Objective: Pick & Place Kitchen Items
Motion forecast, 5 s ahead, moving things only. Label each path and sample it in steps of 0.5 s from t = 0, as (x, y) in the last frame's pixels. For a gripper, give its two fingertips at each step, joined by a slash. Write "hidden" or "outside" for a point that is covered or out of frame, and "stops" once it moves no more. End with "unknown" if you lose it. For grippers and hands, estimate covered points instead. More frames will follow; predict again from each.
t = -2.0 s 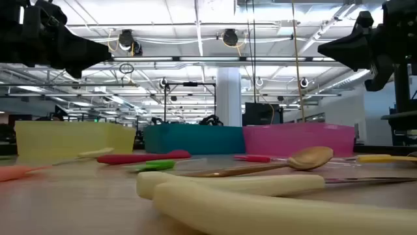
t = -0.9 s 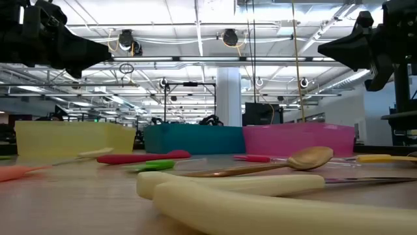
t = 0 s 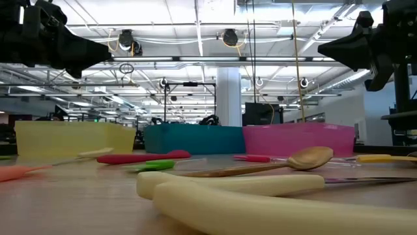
robot's right gripper: (320, 61)/(320, 61) (320, 61)/(320, 61) (320, 61)/(320, 61) (320, 61)/(320, 61) (320, 61)/(320, 61) (320, 61)/(320, 61) (320, 61)/(320, 61) (321, 39)/(321, 39) (322, 35)/(322, 35) (320, 51)/(320, 51) (320, 51)/(320, 50)

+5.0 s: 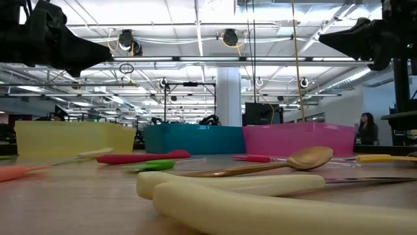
robot's left gripper: (112, 55)/(110, 50) (113, 57)/(110, 53) (108, 47)/(101, 39) (124, 27)/(118, 19) (137, 38)/(133, 31) (138, 44)/(134, 38) (137, 48)/(133, 41) (136, 53)/(131, 47) stops
robot's right gripper: (320, 51)/(320, 50) (324, 29)/(324, 29) outside outside/(293, 4) (237, 47)/(236, 54) (240, 113)/(242, 117) (241, 149)/(245, 149) (245, 161)/(248, 161) (239, 145)/(241, 146) (255, 138)/(261, 141) (253, 156)/(261, 159)

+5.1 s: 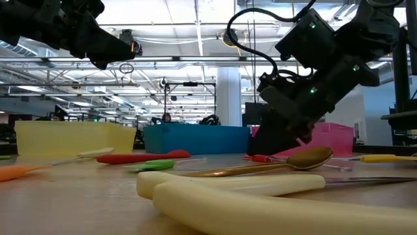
red spatula with clear handle: (288, 163) (288, 162) (288, 161) (288, 161) (289, 161) (289, 161) (289, 161) (289, 161) (290, 160) (290, 156) (277, 150)
robot's left gripper: (136, 54)/(131, 48) (136, 55)/(132, 50) (136, 56)/(132, 51) (135, 58)/(131, 53) (135, 58)/(131, 53) (136, 58)/(132, 54) (136, 59)/(132, 54) (135, 62)/(131, 58) stops
robot's right gripper: (254, 158)/(262, 160) (241, 136)/(249, 139) (248, 153)/(258, 155) (251, 161)/(257, 162) (251, 159)/(253, 159) (244, 132)/(249, 137) (259, 150)/(264, 152) (250, 156)/(255, 160) (257, 164)/(259, 164) (256, 165)/(257, 165) (240, 151)/(240, 151)

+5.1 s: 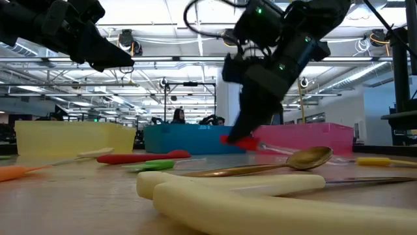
red spatula with clear handle: (274, 149) (275, 134) (276, 119) (277, 108) hidden hidden hidden hidden hidden hidden hidden
robot's left gripper: (135, 62)/(131, 58) (135, 61)/(131, 57) (135, 62)/(131, 57) (134, 63)/(131, 57) (134, 63)/(131, 56) (135, 64)/(133, 57) (135, 64)/(133, 57) (133, 59)/(130, 49) (131, 57)/(126, 45) (89, 95)/(88, 90) (43, 121)/(50, 119)
robot's right gripper: (229, 139)/(229, 139) (185, 68)/(186, 68) (218, 67)/(218, 66) (261, 111)/(261, 110) (278, 136)/(278, 135) (266, 126)/(264, 124) (240, 86)/(240, 84) (234, 56)/(231, 58) (221, 70)/(219, 72) (215, 72)/(213, 69) (213, 73)/(212, 69)

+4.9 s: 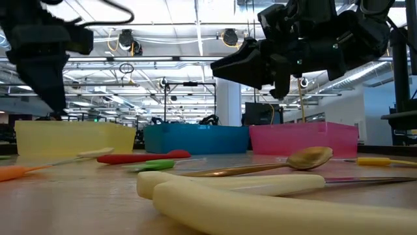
green spatula with clear handle: (3, 157) (3, 157) (3, 157) (3, 157) (3, 155) (40, 128) (101, 87) (163, 46) (230, 44) (229, 42) (229, 48)
robot's left gripper: (57, 113)/(59, 110) outside outside outside outside outside (95, 79)/(96, 78) (189, 33)/(190, 32) (245, 23)/(246, 22) (243, 22)/(244, 20) (241, 30)/(242, 29)
robot's right gripper: (214, 72)/(212, 67) (212, 74)/(213, 71) (213, 71)/(212, 66) (213, 71)/(212, 66) (213, 71)/(212, 67) (213, 71)/(212, 66) (213, 53)/(210, 51) (215, 51)/(209, 51) (215, 40)/(209, 47) (212, 49)/(210, 51) (210, 58)/(210, 58)

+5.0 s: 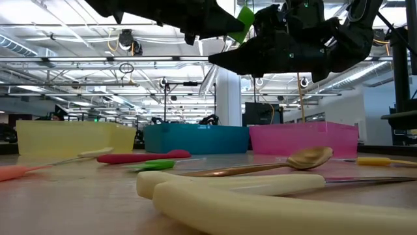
green spatula with clear handle: (229, 48) (229, 50) (229, 52) (241, 59) (272, 74) (285, 96) (297, 117) (298, 121) (295, 126) hidden hidden
robot's left gripper: (241, 30)/(242, 29) (234, 49)/(235, 47) (230, 59)/(230, 58) (223, 62)/(228, 61) (211, 65)/(219, 66) (211, 65)/(219, 65) (211, 64)/(219, 65) stops
robot's right gripper: (210, 58)/(210, 58) (210, 58)/(210, 58) (211, 56)/(211, 56) (212, 70)/(212, 70) (264, 86)/(264, 86) (294, 120)/(294, 120) (297, 130)/(298, 129) (292, 125)/(295, 122) (282, 117)/(286, 114) (275, 107)/(278, 105) (270, 93)/(271, 93)

